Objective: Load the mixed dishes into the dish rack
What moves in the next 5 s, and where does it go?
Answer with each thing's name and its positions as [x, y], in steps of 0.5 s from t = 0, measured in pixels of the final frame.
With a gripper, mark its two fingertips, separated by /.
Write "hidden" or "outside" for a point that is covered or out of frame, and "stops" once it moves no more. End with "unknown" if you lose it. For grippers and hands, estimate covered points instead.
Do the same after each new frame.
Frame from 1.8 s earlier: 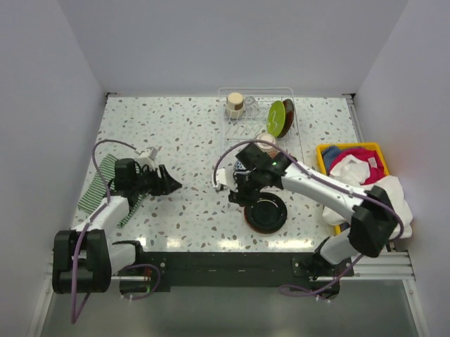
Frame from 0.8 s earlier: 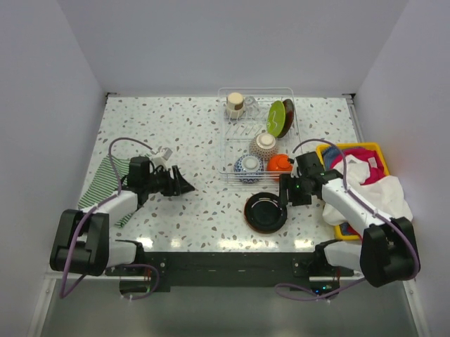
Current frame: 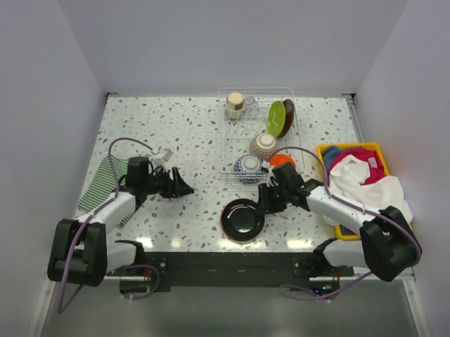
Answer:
black plate: [243, 220] [212, 228] [208, 229] [208, 229] [207, 229] [204, 228] [202, 227] [198, 226] [196, 225] [198, 221] [199, 218]
robot's left gripper: [185, 190]/[193, 190] [186, 186]/[193, 189] [187, 177]/[191, 185] [190, 197]/[192, 205] [199, 204]/[200, 211] [203, 206]/[203, 207] [203, 205]/[203, 205] [200, 203]/[200, 203] [194, 204]/[194, 204] [199, 199]/[199, 199] [201, 195]/[201, 195]
robot's right gripper: [255, 214]/[261, 213] [223, 214]/[228, 211] [221, 201]/[227, 196] [223, 198]/[230, 191] [224, 197]/[232, 189] [225, 197]/[232, 189] [220, 202]/[226, 194] [218, 207]/[225, 198] [208, 206]/[214, 198] [215, 209]/[220, 201] [210, 210]/[213, 207]

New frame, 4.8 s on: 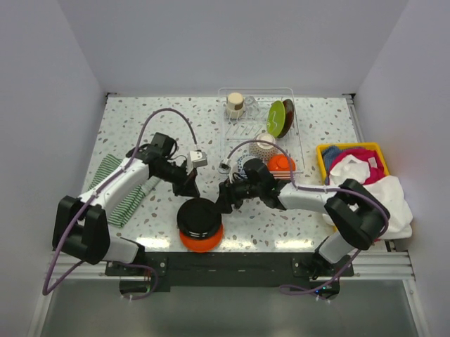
black plate: [199, 218] [199, 217] [207, 177] [246, 107] hidden hidden hidden [271, 117] stops
robot's left gripper: [200, 196]/[200, 196] [199, 189]/[200, 189] [170, 131]/[176, 135] [169, 139]/[175, 141] [168, 140]/[174, 142] [165, 142]/[171, 144] [176, 161]/[183, 165] [191, 185]/[192, 187] [178, 210]/[178, 210] [176, 209]/[176, 213] [169, 197]/[172, 203]
robot's right gripper: [211, 211]/[217, 205] [208, 207]/[208, 207] [212, 162]/[212, 162] [273, 96]/[274, 96] [288, 94]/[288, 94] [282, 100]/[283, 100] [277, 104]/[284, 102] [266, 126]/[281, 119] [231, 199]/[240, 193] [218, 226]/[229, 221] [221, 218]/[224, 217]

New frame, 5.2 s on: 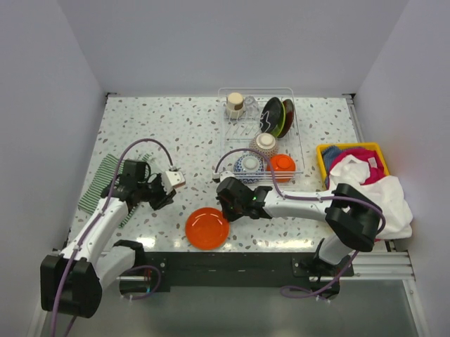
orange plate: [207, 228] [208, 228] [209, 224] [210, 215] [211, 214] [207, 212] [212, 208] [214, 206] hidden hidden hidden
robot's left gripper: [170, 194]/[173, 201] [172, 192]/[175, 198] [173, 190]/[176, 198] [186, 187]/[188, 196] [192, 194]/[193, 202] [196, 198]/[196, 198] [198, 197]/[198, 197] [181, 140]/[187, 150] [172, 127]/[181, 135] [168, 129]/[177, 135] [165, 132]/[174, 137]
robot's right gripper: [225, 215]/[225, 215] [222, 216]/[228, 212] [225, 210]/[225, 210] [222, 197]/[223, 197] [221, 196]/[221, 196] [216, 196]/[216, 196] [215, 201]/[216, 201] [232, 150]/[233, 149] [260, 98]/[261, 98] [279, 94]/[280, 94] [272, 107]/[272, 107]

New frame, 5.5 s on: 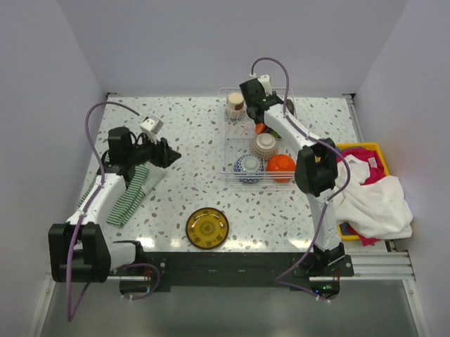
black plate: [271, 117] [271, 117] [271, 117] hidden hidden [271, 117] [270, 123] stops
orange plate: [262, 118] [262, 118] [262, 118] [262, 118] [262, 118] [261, 119] [259, 124] stops
yellow patterned plate: [207, 228] [207, 228] [207, 228] [207, 228] [205, 226] [205, 221] [209, 212] [210, 197] [213, 173] [239, 115] [243, 117]
white wire dish rack: [260, 137] [260, 137] [260, 137] [260, 137] [260, 137] [260, 139] [256, 146] stops
robot's left gripper: [171, 149]/[181, 154] [189, 186]/[193, 194] [196, 199]/[198, 208] [202, 205]/[203, 210] [204, 211]/[204, 211] [204, 200]/[204, 200] [205, 186]/[205, 186] [206, 177]/[206, 177] [188, 146]/[195, 154] [167, 117]/[181, 123] [167, 122]/[182, 127]
robot's right gripper: [268, 116]/[277, 115] [275, 115]/[292, 113] [269, 150]/[288, 147] [266, 139]/[283, 136] [256, 144]/[271, 140] [228, 183]/[237, 175] [223, 194]/[229, 184] [222, 191]/[227, 182] [222, 165]/[222, 165] [254, 113]/[255, 113] [263, 116]/[264, 116]

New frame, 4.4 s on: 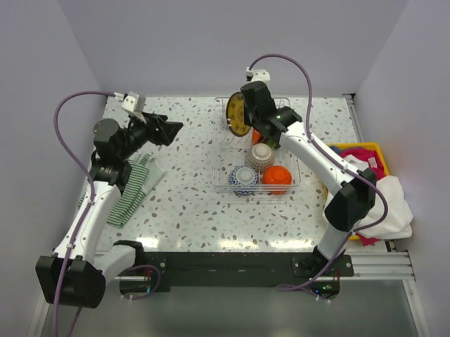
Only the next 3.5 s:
yellow patterned plate: [238, 114] [243, 117] hidden hidden hidden [243, 129] stops
robot's left gripper: [167, 116]/[181, 122] [167, 121]/[182, 127] [168, 125]/[182, 130] [169, 129]/[183, 134] [171, 132]/[184, 137] [171, 133]/[189, 143] [173, 133]/[191, 142] [169, 136]/[188, 144]
robot's right gripper: [252, 113]/[252, 113] [263, 116]/[264, 116] [256, 119]/[257, 119] [252, 120]/[253, 120] [248, 123]/[257, 121] [254, 108]/[280, 104] [287, 130]/[313, 130] [310, 148]/[338, 150]

